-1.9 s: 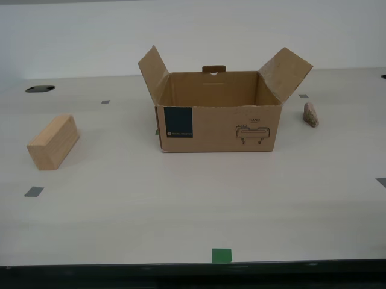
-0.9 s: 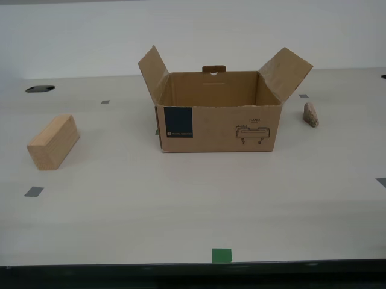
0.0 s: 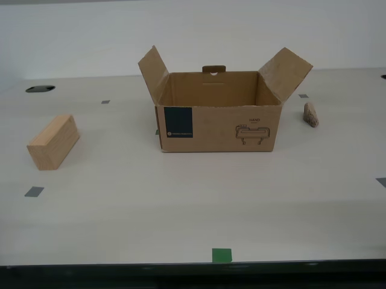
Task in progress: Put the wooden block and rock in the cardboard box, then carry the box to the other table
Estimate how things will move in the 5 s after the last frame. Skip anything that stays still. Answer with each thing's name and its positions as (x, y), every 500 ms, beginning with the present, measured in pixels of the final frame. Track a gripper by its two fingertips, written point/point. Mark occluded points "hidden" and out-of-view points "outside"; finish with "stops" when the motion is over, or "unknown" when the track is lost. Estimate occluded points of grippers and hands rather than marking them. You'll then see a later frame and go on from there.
left gripper: outside outside outside (0, 20)/(25, 16) (2, 43)/(36, 40) (6, 74)/(46, 70) (5, 86)/(45, 82) stops
right gripper: outside outside outside outside outside outside outside outside (317, 42)/(353, 45) (314, 54)/(350, 57) (302, 76)/(336, 79)

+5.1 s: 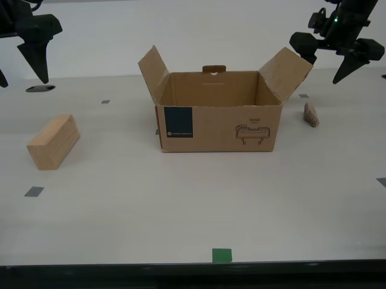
open cardboard box: (218, 108) (213, 109) (208, 109) (203, 110) stops
left gripper: (6, 87)/(46, 83) (11, 98)/(51, 96) (16, 110)/(55, 108) (22, 122)/(60, 121) (35, 139)/(69, 138) (39, 152)/(75, 152) stops
right gripper: (300, 80)/(334, 83) (300, 88)/(333, 91) (300, 97)/(332, 99) (300, 104)/(331, 106) (300, 104)/(331, 106) (301, 106)/(331, 107) (300, 110)/(331, 110) (299, 111)/(330, 111) (298, 112)/(328, 112) (298, 117)/(327, 116) (298, 116)/(325, 116)

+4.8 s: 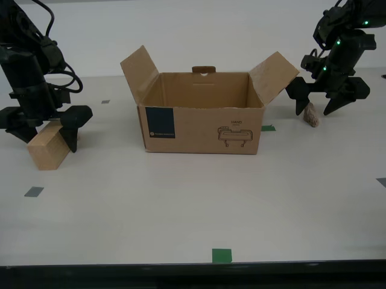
wooden block: (53, 142) (53, 142) (50, 143) (49, 143) (48, 143) (37, 99) (23, 38) hidden hidden hidden (183, 8)
small brown rock: (311, 114) (311, 114) (313, 116) (315, 116) (315, 116) (325, 83) (345, 25) hidden hidden hidden hidden
left gripper: (39, 152)/(74, 152) (39, 152)/(74, 152) (42, 152)/(68, 152) (43, 152)/(66, 152) (42, 152)/(65, 152) (32, 109)/(57, 109) (18, 48)/(45, 49) outside outside outside (186, 10)/(201, 9)
right gripper: (297, 115)/(325, 114) (299, 118)/(326, 117) (302, 119)/(323, 118) (306, 119)/(321, 117) (306, 118)/(320, 116) (315, 86)/(330, 83) (332, 28)/(350, 25) outside outside outside outside

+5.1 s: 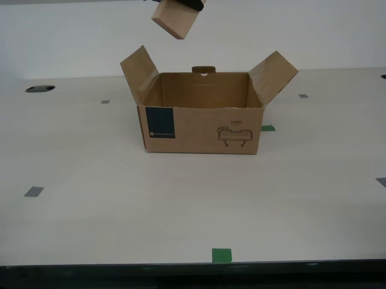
wooden block: (183, 8) (183, 33) (177, 53) (178, 52) (178, 53) (176, 55) (212, 111) (218, 124) stops
small brown rock: hidden (242, 13) (234, 40) (231, 50) (231, 52) (233, 54) hidden hidden hidden hidden hidden
left gripper: (186, 10)/(201, 9) (185, 39)/(199, 38) (180, 61)/(193, 60) (181, 60)/(194, 59) (181, 60)/(194, 59) (179, 62)/(193, 62) (180, 61)/(199, 59) (175, 42)/(198, 36) (160, 12)/(185, 0) (143, 19)/(170, 1) (133, 32)/(162, 17)
right gripper: outside (231, 14)/(240, 15) (222, 41)/(231, 44) (219, 52)/(228, 54) (219, 53)/(228, 56) (220, 56)/(229, 58) (217, 56)/(234, 61) (217, 35)/(241, 46) outside (276, 0)/(306, 0) (303, 4)/(341, 14)

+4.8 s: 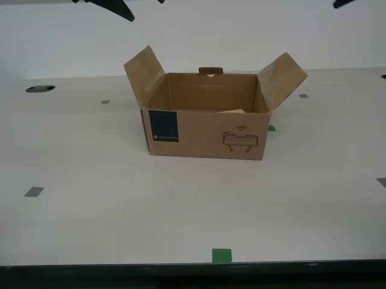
open cardboard box: (209, 111) (209, 111) (209, 111) (210, 112) (210, 112) (210, 112) (210, 112) (210, 111) (211, 104) (211, 96) (210, 88)
left gripper: (133, 20)/(162, 2) (132, 47)/(161, 36) (134, 67)/(163, 59) (138, 82)/(167, 75) (141, 87)/(171, 80) (144, 86)/(170, 80) (157, 84)/(162, 83) (157, 83)/(161, 82) (155, 76)/(159, 75) (154, 69)/(158, 67) (152, 58)/(156, 56)
right gripper: (297, 0)/(334, 7) (310, 8)/(351, 23) (291, 39)/(328, 52) (270, 66)/(304, 79) (258, 78)/(289, 92) (258, 81)/(282, 92) (264, 84)/(269, 87) (265, 83)/(270, 86) (266, 74)/(271, 77) (268, 65)/(272, 68) (268, 60)/(273, 63)

